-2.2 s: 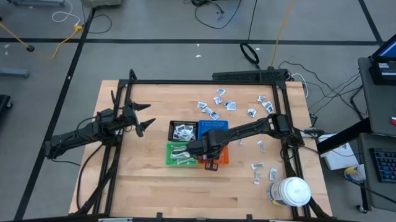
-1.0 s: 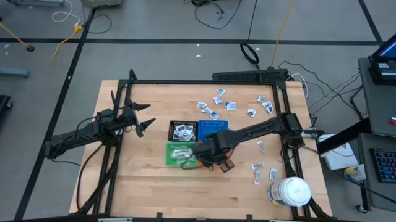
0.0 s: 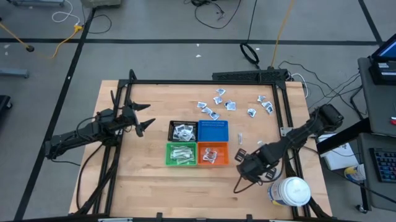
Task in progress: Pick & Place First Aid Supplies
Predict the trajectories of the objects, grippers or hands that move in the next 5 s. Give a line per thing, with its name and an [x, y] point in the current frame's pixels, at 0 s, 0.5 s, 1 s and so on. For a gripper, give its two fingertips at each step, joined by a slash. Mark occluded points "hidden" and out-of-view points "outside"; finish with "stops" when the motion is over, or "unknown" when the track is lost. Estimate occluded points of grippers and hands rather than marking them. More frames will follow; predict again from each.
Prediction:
small white packet: hidden hidden hidden hidden hidden hidden hidden [215, 154] [211, 156] [207, 157] [207, 157]
robot's right gripper: [251, 169]/[246, 166] [258, 176]/[252, 173] [256, 176]/[251, 174] [252, 173]/[252, 173] [248, 173]/[248, 173] [248, 159]/[248, 159] [242, 156]/[242, 156] [224, 149]/[224, 149] [216, 150]/[216, 150] [213, 150]/[213, 150] [213, 152]/[214, 146]

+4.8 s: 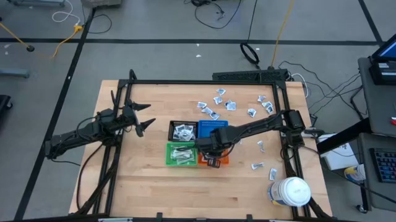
robot's right gripper: [212, 151]/[213, 147] [217, 152]/[218, 145] [236, 156]/[235, 149] [253, 161]/[252, 155] [257, 163]/[256, 157] [256, 167]/[254, 161] [254, 166]/[254, 164] [254, 163]/[254, 163] [259, 155]/[259, 155] [247, 154]/[247, 154] [224, 153]/[224, 153]

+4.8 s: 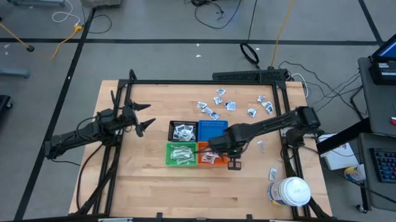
robot's right gripper: [233, 154]/[233, 153] [215, 151]/[215, 151] [216, 153]/[216, 153] [215, 154]/[215, 153] [215, 157]/[215, 150] [214, 153]/[216, 146] [216, 152]/[220, 146] [236, 157]/[242, 153] [256, 168]/[262, 165] [268, 172]/[274, 170] [267, 174]/[274, 172]

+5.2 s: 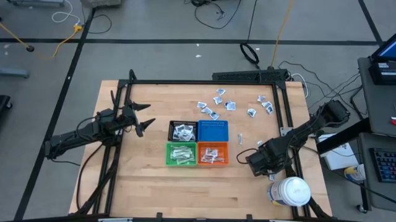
robot's right gripper: [267, 176]/[273, 174] [267, 177]/[273, 175] [269, 176]/[269, 176] [267, 167]/[267, 167] [263, 156]/[263, 156] [242, 151]/[242, 151] [218, 152]/[218, 152] [212, 151]/[212, 151] [212, 153]/[212, 152] [212, 156]/[213, 150] [211, 154]/[212, 148]

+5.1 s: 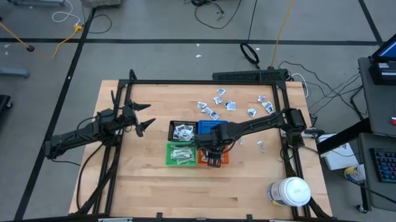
robot's right gripper: [211, 154]/[212, 147] [212, 148]/[217, 144] [233, 145]/[238, 142] [254, 143]/[260, 141] [257, 144]/[263, 142] [255, 149]/[260, 147] [256, 147]/[257, 147] [257, 144]/[258, 144] [263, 141]/[263, 141] [237, 143]/[237, 143] [219, 146]/[219, 146]

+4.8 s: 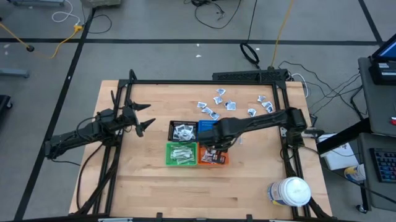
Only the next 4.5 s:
robot's right gripper: [223, 145]/[223, 145] [219, 150]/[219, 149] [218, 152]/[218, 152] [217, 156]/[217, 149] [214, 147]/[218, 142] [212, 143]/[219, 140] [227, 134]/[234, 132] [237, 129]/[244, 128] [236, 136]/[242, 135] [235, 139]/[241, 138]

